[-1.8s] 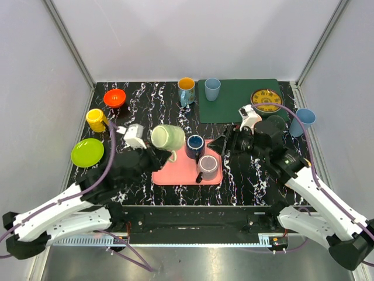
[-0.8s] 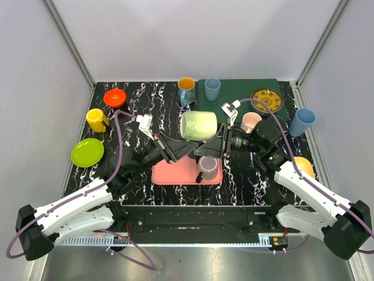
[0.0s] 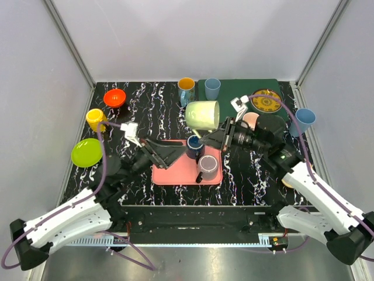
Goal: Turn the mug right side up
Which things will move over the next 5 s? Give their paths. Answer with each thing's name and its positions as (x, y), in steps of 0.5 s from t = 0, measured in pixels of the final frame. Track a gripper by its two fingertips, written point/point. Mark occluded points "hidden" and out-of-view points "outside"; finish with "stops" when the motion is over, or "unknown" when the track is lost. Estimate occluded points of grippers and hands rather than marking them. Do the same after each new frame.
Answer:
light green mug: (202, 116) (219, 121) (228, 123) stops
mauve mug: (207, 168) (207, 168) (207, 168) (207, 168) (207, 168) (207, 168) (207, 168) (210, 167) (206, 167) (193, 150) (188, 129)
robot's left gripper: (182, 142)/(187, 146) (158, 147)/(172, 142) (161, 155)/(177, 150) (163, 158)/(180, 153) (166, 160)/(184, 155) (181, 163)/(196, 167) (197, 166)/(209, 176) (200, 173)/(206, 179) (203, 175)/(204, 176) (191, 162)/(193, 163) (188, 146)/(189, 146)
robot's right gripper: (200, 139)/(201, 139) (225, 137)/(227, 137) (231, 138)/(233, 138) (228, 139)/(230, 139) (223, 138)/(235, 139) (229, 125)/(242, 127) (228, 139)/(241, 140) (228, 139)/(241, 141) (227, 140)/(241, 141) (225, 133)/(237, 133) (208, 148)/(212, 147)

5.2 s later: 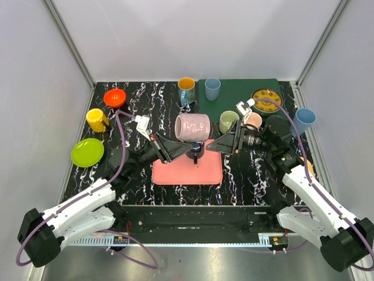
mauve mug: (192, 128) (194, 125) (190, 119) (186, 120) (186, 118) (204, 111) (210, 117) (207, 119) (210, 124) stops
robot's left gripper: (192, 144)/(192, 144) (194, 141)/(194, 142) (192, 137)/(192, 138) (190, 138)/(190, 138) (187, 140)/(187, 143) (175, 146)/(180, 149) (154, 149)/(164, 146) (152, 152)/(162, 149) (153, 153)/(163, 150) (155, 154)/(167, 151) (158, 156)/(170, 153)
robot's right gripper: (206, 147)/(207, 146) (197, 147)/(196, 146) (192, 144)/(191, 144) (189, 142)/(188, 142) (187, 140)/(187, 140) (208, 127)/(210, 127) (212, 131)/(214, 131) (209, 132)/(211, 132) (212, 138)/(213, 138) (212, 142)/(214, 142) (207, 135)/(216, 134)

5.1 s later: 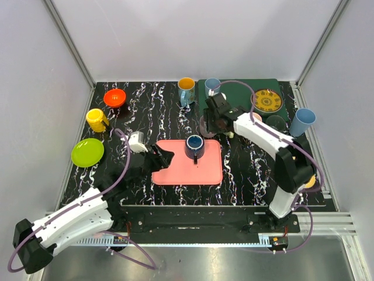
dark blue mug: (195, 148) (195, 148) hidden hidden (186, 149) (180, 136) (181, 131) (181, 126) (183, 123) (185, 121) (186, 121)
robot's left gripper: (161, 155)/(173, 153) (184, 163)/(197, 163) (193, 153)/(206, 153) (189, 154)/(195, 154) (183, 158)/(184, 158) (178, 145)/(179, 146) (183, 145)/(183, 145) (182, 140)/(183, 140) (187, 140)/(187, 140) (188, 137)/(188, 137) (187, 142)/(187, 144)
robot's right gripper: (207, 131)/(217, 130) (215, 120)/(226, 120) (219, 131)/(231, 131) (218, 132)/(229, 132) (215, 136)/(226, 135) (191, 147)/(196, 147) (188, 149)/(188, 149) (191, 151)/(195, 148) (189, 145)/(191, 143) stops

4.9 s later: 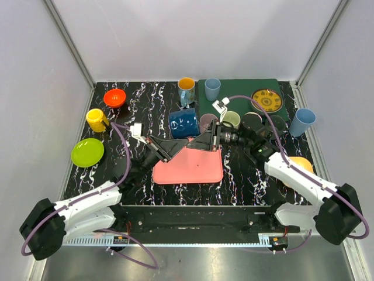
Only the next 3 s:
dark blue mug: (183, 124) (192, 112) (185, 115) (186, 121) stops
robot's left gripper: (188, 140)/(188, 140) (167, 138)/(173, 137) (138, 152)/(152, 144) (130, 153)/(145, 144) (131, 154)/(145, 145) (130, 155)/(147, 145) (147, 154)/(167, 150)
robot's right gripper: (187, 144)/(188, 144) (196, 132)/(197, 132) (190, 130)/(192, 130) (190, 135)/(191, 134) (189, 136)/(196, 134) (185, 116)/(199, 113) (215, 152)/(229, 149)

